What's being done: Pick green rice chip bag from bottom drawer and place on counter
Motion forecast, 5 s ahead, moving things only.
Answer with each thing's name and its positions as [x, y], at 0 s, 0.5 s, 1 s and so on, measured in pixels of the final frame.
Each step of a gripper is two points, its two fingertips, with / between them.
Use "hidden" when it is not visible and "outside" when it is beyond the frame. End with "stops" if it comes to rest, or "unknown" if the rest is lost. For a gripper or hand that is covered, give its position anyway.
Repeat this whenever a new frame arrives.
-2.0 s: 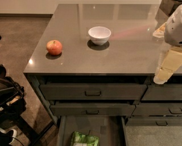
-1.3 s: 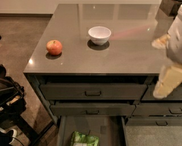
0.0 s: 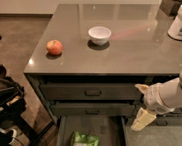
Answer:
robot gripper: [136, 85]/[135, 129] [135, 93]/[128, 134] [128, 107]/[118, 141] [127, 107]/[116, 140] [121, 110]/[110, 140] [113, 114]/[101, 142] [104, 117]/[94, 144] [103, 117]/[93, 144] [99, 118]/[88, 142] [95, 121]/[84, 144] [92, 124]/[82, 145]

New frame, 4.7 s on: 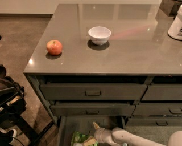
green rice chip bag: [85, 142] [85, 142] [85, 142] [84, 142] [83, 142] [82, 142] [82, 141] [82, 141] [83, 141] [85, 141] [92, 137]
robot gripper: [94, 123]/[83, 145] [92, 124]/[82, 145] [90, 125]/[81, 145] [88, 128]/[80, 145] [86, 130]/[79, 145] [84, 131]/[78, 145] [82, 131]/[77, 145] [82, 132]/[76, 144] [82, 134]/[76, 144] [85, 134]/[80, 144] [92, 131]/[86, 140]

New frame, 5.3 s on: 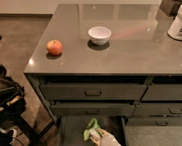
green rice chip bag: [97, 135] [96, 138] [103, 133] [116, 122] [134, 106] [134, 105] [136, 103] [140, 95] [143, 84] [147, 76] [153, 70]
robot gripper: [97, 129]/[90, 137] [97, 133]/[91, 141] [104, 128]/[97, 137] [116, 117]/[110, 126] [133, 102]/[128, 110] [133, 101]/[128, 109] [134, 98]/[129, 106] [138, 90]/[133, 100] [140, 80]/[135, 90] [143, 71]/[138, 82] [149, 65]/[144, 76]

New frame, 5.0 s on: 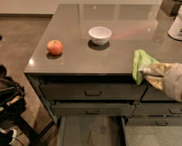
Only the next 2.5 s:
green rice chip bag: [153, 70] [158, 59] [147, 46] [138, 37] [138, 37] [135, 48]
robot gripper: [149, 65]/[144, 76] [154, 54]/[151, 65] [144, 40]/[141, 51] [136, 31]/[133, 42] [135, 31]/[133, 41] [137, 21]/[133, 50]

